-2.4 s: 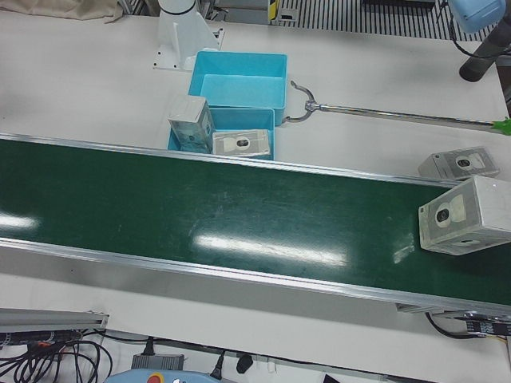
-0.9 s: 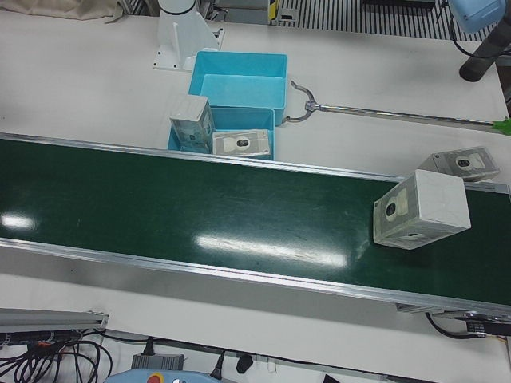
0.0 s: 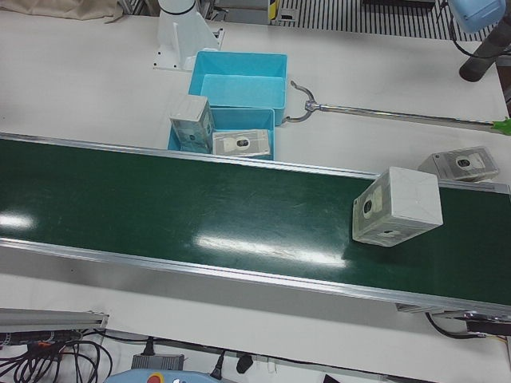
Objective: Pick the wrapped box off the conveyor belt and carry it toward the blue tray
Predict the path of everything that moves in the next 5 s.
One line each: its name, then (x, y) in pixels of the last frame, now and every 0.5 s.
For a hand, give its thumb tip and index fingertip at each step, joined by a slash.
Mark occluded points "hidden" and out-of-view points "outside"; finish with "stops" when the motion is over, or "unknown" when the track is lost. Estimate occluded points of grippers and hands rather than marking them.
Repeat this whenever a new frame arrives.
plastic-wrapped white box: (397, 206) (381, 205) (366, 203) (349, 201) (332, 199) (315, 198) (298, 195) (281, 193) (267, 192) (252, 190) (233, 188)

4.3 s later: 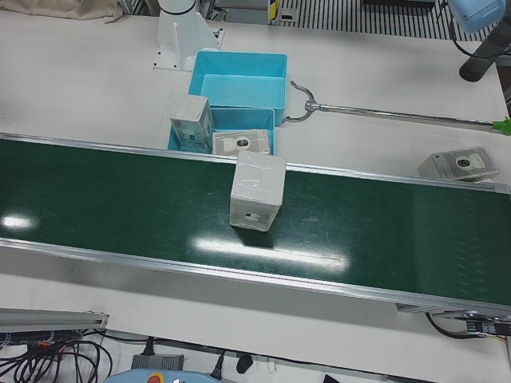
plastic-wrapped white box: (258, 191) (239, 188) (220, 186) (202, 184) (187, 182) (173, 181) (158, 179) (139, 177) (120, 176) (105, 174) (92, 172)

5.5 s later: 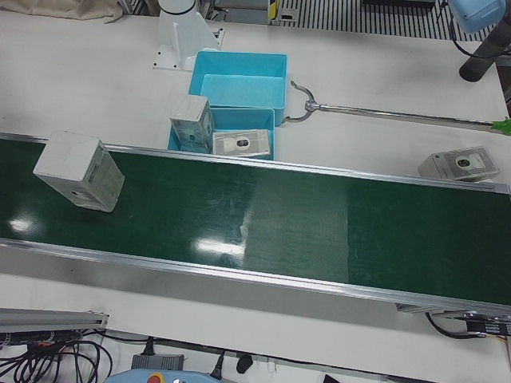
plastic-wrapped white box: (79, 171) (64, 169) (50, 168) (36, 166) (24, 164) (15, 163) (7, 162) (2, 161) (0, 155) (0, 147) (36, 119)

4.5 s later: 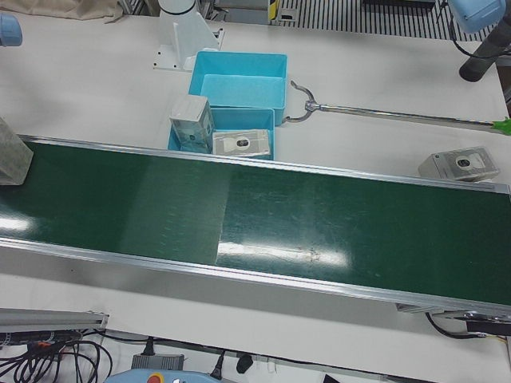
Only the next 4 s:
plastic-wrapped white box: (0, 146) (40, 116) (80, 86) (119, 76) (156, 98) (185, 112) (215, 126) (204, 129) (196, 131)
five-fingered robot hand: outside outside outside (110, 53)/(117, 96) (147, 72)/(150, 117) (160, 70)/(151, 122) (173, 68)/(152, 127) (82, 52)/(66, 120) (16, 40)/(3, 116)

